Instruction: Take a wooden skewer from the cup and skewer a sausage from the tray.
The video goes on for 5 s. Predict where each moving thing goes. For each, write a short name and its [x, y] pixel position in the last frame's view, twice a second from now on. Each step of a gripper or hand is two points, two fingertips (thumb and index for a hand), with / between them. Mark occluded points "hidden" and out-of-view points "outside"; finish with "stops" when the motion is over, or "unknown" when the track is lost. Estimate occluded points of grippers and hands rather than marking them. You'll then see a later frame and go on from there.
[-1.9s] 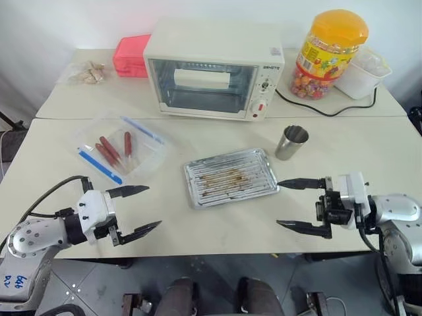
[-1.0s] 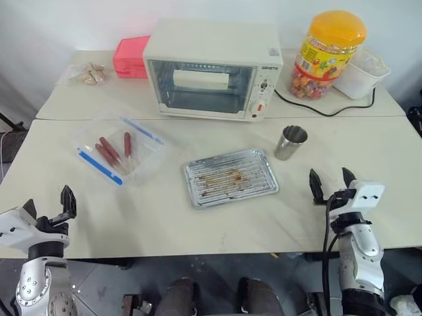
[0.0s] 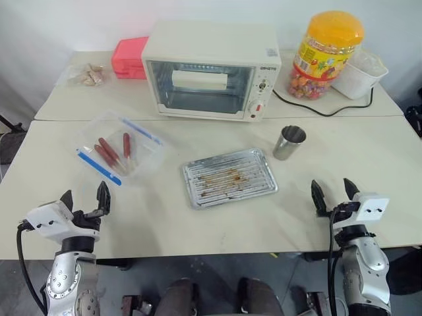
red sausage: [127, 144] [127, 144] [127, 144] [127, 144] [127, 144] hidden [128, 124] [187, 74] hidden hidden hidden
red sausage: [109, 149] [109, 149] [109, 149] [109, 149] [109, 149] [108, 149] [126, 133] [185, 76] hidden hidden hidden
red sausage: [105, 155] [105, 155] [105, 155] [105, 155] [105, 155] [102, 157] [120, 138] [184, 78] hidden hidden hidden
wooden skewer: [121, 164] [121, 164] [121, 164] [121, 164] [121, 164] hidden hidden [220, 94] hidden hidden hidden
wooden skewer: [130, 161] [130, 161] [130, 161] [130, 161] [130, 161] hidden hidden [222, 93] hidden hidden hidden
white paper towel: hidden hidden hidden hidden hidden [398, 87] [395, 82] [396, 56] hidden hidden hidden
left gripper: [70, 190]/[104, 180] [59, 199]/[91, 187] [53, 196]/[84, 182] [74, 199]/[105, 190] [100, 199]/[132, 198] [102, 190]/[133, 190] [102, 191]/[133, 191] [119, 189]/[148, 194] [143, 187]/[169, 203] [144, 186]/[170, 201] [145, 184]/[170, 200]
right gripper: [313, 180]/[344, 178] [303, 183]/[334, 180] [301, 181]/[333, 175] [304, 194]/[336, 188] [300, 201]/[331, 192] [300, 199]/[330, 191] [299, 194]/[327, 186] [295, 193]/[324, 183] [287, 199]/[313, 184] stops
hand on the right: outside outside outside [343, 135]/[333, 142] [140, 135]/[139, 150] [120, 155]/[112, 167] [133, 123]/[132, 146] [228, 97]/[218, 110] outside outside outside

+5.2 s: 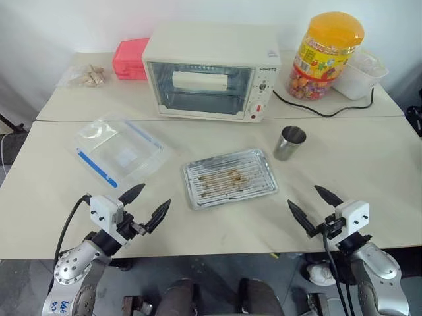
red sausage: hidden hidden hidden [304, 133] [221, 172] [210, 169] [214, 171] [209, 171] [214, 169] [204, 178] [204, 180]
red sausage: hidden hidden hidden [310, 118] hidden hidden [242, 174] [241, 185] [243, 188] stops
red sausage: hidden hidden hidden hidden hidden hidden hidden hidden hidden [227, 171] [223, 181]
white paper towel: hidden hidden hidden [271, 101] [213, 146] [210, 127] [231, 150] [229, 151] [229, 171] [293, 49] [402, 86]
right gripper: [288, 199]/[315, 185] [287, 201]/[314, 187] [287, 202]/[313, 188] [286, 202]/[312, 189] [284, 201]/[311, 187] [282, 200]/[308, 185] [282, 200]/[307, 187] [282, 201]/[308, 187] [282, 203]/[308, 190] stops
hand on the left: outside outside outside [264, 116]/[268, 125] [205, 158]/[203, 153] [202, 136]/[200, 148] [225, 163]/[216, 151] [233, 157]/[225, 145] [235, 171]/[218, 160] [295, 49]/[310, 66] [405, 84]/[414, 89]

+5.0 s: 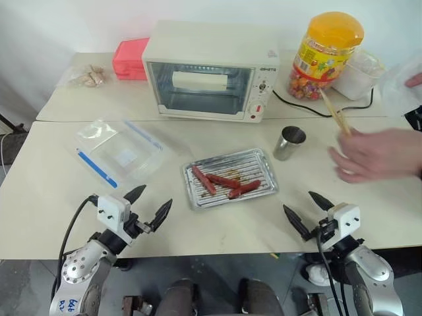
wooden skewer: [333, 113] [288, 119] [284, 136] hidden hidden [284, 136] stops
wooden skewer: [345, 126] [299, 120] [305, 132] hidden hidden [297, 142] stops
white paper towel: [402, 86] [405, 74] [404, 72] [405, 71] [402, 68] [412, 69] hidden hidden hidden hidden hidden
left gripper: [146, 185]/[172, 199] [139, 188]/[165, 200] [134, 187]/[161, 199] [137, 190]/[163, 203] [139, 191]/[164, 204] [138, 189]/[165, 201] [139, 189]/[166, 200] [142, 190]/[168, 202] [142, 192]/[167, 206] [143, 196]/[164, 209] [157, 197]/[166, 203]
right gripper: [284, 205]/[309, 191] [284, 202]/[309, 190] [285, 199]/[311, 187] [285, 199]/[311, 187] [284, 200]/[309, 187] [284, 201]/[310, 188] [284, 201]/[310, 188] [284, 202]/[310, 188] [287, 202]/[311, 186] [290, 192]/[309, 179] [287, 178]/[295, 171]
hand on the left: [405, 84]/[414, 89] [411, 72]/[418, 76] [408, 69]/[416, 73] [410, 68]/[417, 72] [410, 66]/[417, 71] outside outside outside outside outside outside
hand on the right: [349, 130]/[338, 137] [296, 123]/[279, 125] [277, 132]/[265, 132] [243, 122]/[235, 126] [239, 114]/[230, 119] [305, 110]/[294, 113] [355, 117]/[346, 117] [410, 125]/[404, 129] outside outside outside

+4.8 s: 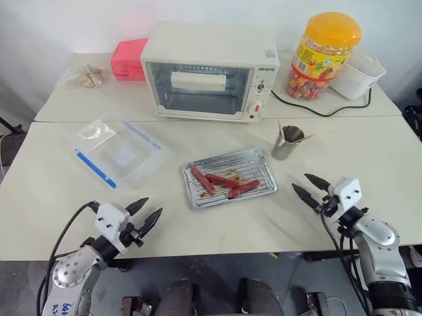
red sausage: [204, 180] [201, 180] [199, 180] [201, 177] [203, 174] [206, 172] [206, 172] [204, 171] stops
red sausage: [245, 189] [242, 189] [239, 190] [237, 189] [235, 188] [235, 188] [235, 188] [234, 188] stops
red sausage: [223, 181] [220, 181] [218, 181] [219, 178] [219, 174] [222, 173] [222, 173] [220, 172] stops
clear plastic box with blue clips: [120, 150] [117, 152] [117, 152] [115, 152] [114, 151] [111, 148] [110, 145] [109, 145] [104, 143] [100, 141] [100, 144]
ridged metal tray: [230, 178] [227, 178] [224, 179] [223, 178] [221, 178] [223, 177] [223, 177] [221, 177] stops
pink fabric pouch: [134, 58] [131, 60] [131, 60] [140, 56] [149, 51] [205, 18] hidden [381, 2] [369, 4] hidden hidden
blue fabric pouch: hidden hidden hidden hidden hidden [385, 144] [398, 76] hidden [111, 47] [118, 72] [117, 72]
left gripper: [148, 197]/[162, 207] [169, 196]/[171, 197] [179, 191]/[181, 193] [158, 185]/[160, 187] [137, 180]/[139, 181] [102, 179]/[105, 179] [138, 184]/[140, 184] [141, 161]/[144, 161] [129, 161]/[132, 161] [118, 160]/[121, 160] [105, 168]/[113, 169]
right gripper: [292, 183]/[305, 174] [280, 170]/[281, 168] [266, 176]/[268, 174] [267, 182]/[269, 179] [268, 187]/[270, 185] [268, 192]/[270, 190] [268, 194]/[270, 192] [266, 194]/[268, 192] [263, 193]/[264, 191] [262, 196]/[263, 194] [262, 197]/[264, 195]
hand on the left: outside outside outside outside outside [245, 18]/[226, 3] outside outside [125, 5]/[113, 20] outside outside
hand on the right: outside outside outside outside outside outside outside outside outside [254, 16]/[244, 7] [276, 32]/[266, 28]

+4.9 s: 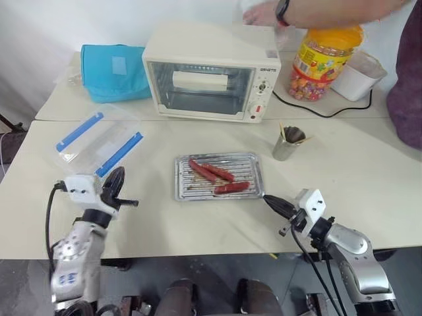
clear plastic box with blue clips: [100, 144] [100, 144] [98, 145] [94, 147] [63, 145] [41, 149] [60, 144] [79, 139] [87, 138] [84, 140] [82, 142]
pink fabric pouch: hidden [376, 8] [390, 11] [397, 13] [404, 16] [418, 45] hidden hidden hidden [415, 118] hidden
blue fabric pouch: [117, 72] [117, 72] [115, 74] [111, 74] [112, 74] [119, 72] [118, 72] [116, 72] [115, 72] [112, 73] [109, 74]
candy jar with orange lid: [326, 56] [322, 57] [311, 53] [295, 47] [296, 47] [304, 49] [302, 48] [301, 47] [300, 47] [297, 46] [294, 45]
white plastic basket: [361, 74] [357, 75] [349, 67] [338, 63] [359, 54] [410, 82] [413, 103] [416, 123] hidden hidden hidden
flat white case: hidden [384, 55] [360, 86] [326, 98] [326, 99] [332, 101] [331, 101] [330, 100] [330, 100] [327, 98] [324, 97]
small clear bag of food: [77, 76] [77, 76] [75, 78] [70, 79] [70, 79] [77, 76] [76, 77] [75, 77] [75, 78] [71, 78] [68, 79]
left gripper: [121, 167]/[124, 167] [42, 176]/[69, 174] [64, 153]/[67, 157] [71, 163]/[73, 166] [50, 172]/[53, 176] [30, 182]/[34, 184] [59, 176]/[71, 176] [88, 170]/[109, 168] [114, 179]/[136, 189] [141, 190]/[159, 214] [156, 188]/[172, 213]
right gripper: [262, 197]/[264, 195] [262, 199]/[264, 197] [261, 198]/[262, 196] [269, 195]/[270, 193] [262, 190]/[263, 188] [260, 188]/[260, 186] [257, 189]/[258, 186] [255, 190]/[255, 187] [265, 188]/[269, 182] [279, 175]/[296, 165] [280, 156]/[306, 146]
hand on the right: [254, 26]/[243, 20] [363, 56]/[355, 59] [346, 76]/[330, 82] [326, 75]/[311, 84] [373, 61]/[361, 70] outside outside outside outside outside [407, 126]/[414, 137]

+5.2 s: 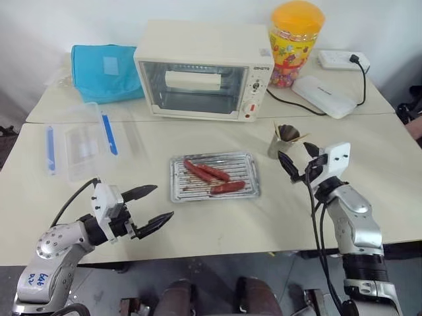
wooden skewer: [278, 136] [278, 136] [273, 133] [272, 134] [275, 132] [342, 144] [372, 151] [394, 160] [407, 163] [386, 155] [380, 152]
wooden skewer: [293, 141] [293, 141] [289, 138] [289, 139] [294, 137] [364, 156] [389, 165] [410, 178] [409, 181] [398, 172] [392, 169]
steel cup: [284, 142] [284, 142] [279, 141] [279, 140] [281, 138] [344, 154] [374, 163] [392, 177] [398, 178] [382, 171] [377, 168]
candy jar with orange lid: [294, 45] [294, 45] [288, 43] [288, 43] [288, 43] [291, 43] [296, 43] [295, 43] [291, 38] [288, 29] [287, 29]
white plastic basket: hidden [417, 76] hidden [185, 9] [120, 31] [123, 31] [127, 30] [126, 32] stops
flat white case: [324, 97] [324, 97] [318, 95] [318, 95] [318, 95] [322, 95] [326, 96] [326, 96] [324, 94] [315, 80] [315, 80]
left gripper: [158, 186]/[174, 212] [157, 179]/[175, 203] [155, 178]/[173, 202] [154, 180]/[173, 204] [156, 181]/[175, 205] [185, 174]/[200, 205] [187, 178]/[202, 207] [191, 183]/[206, 213] [187, 180]/[204, 210] [176, 169]/[193, 197] [175, 169]/[192, 196]
right gripper: [278, 151]/[305, 142] [267, 140]/[296, 131] [263, 136]/[291, 125] [262, 132]/[287, 123] [266, 130]/[292, 120] [330, 142]/[359, 136] [361, 147]/[390, 140] [383, 157]/[413, 161] [395, 158]/[421, 165] [374, 153]/[403, 159] [369, 151]/[398, 156]
hand on the left: outside outside outside [188, 17]/[175, 7] [103, 12]/[84, 3] [128, 34]/[132, 45] [128, 37]/[131, 53] outside [274, 15]/[267, 10] [285, 23]/[279, 19] [336, 74]/[332, 69]
hand on the right: [406, 126]/[413, 137] outside [389, 26]/[378, 32] [340, 139]/[326, 151] [342, 138]/[327, 151] [353, 134]/[340, 148] [349, 141]/[332, 153] [348, 140]/[332, 153] [330, 84]/[315, 88] [341, 82]/[327, 90] [407, 125]/[398, 132]

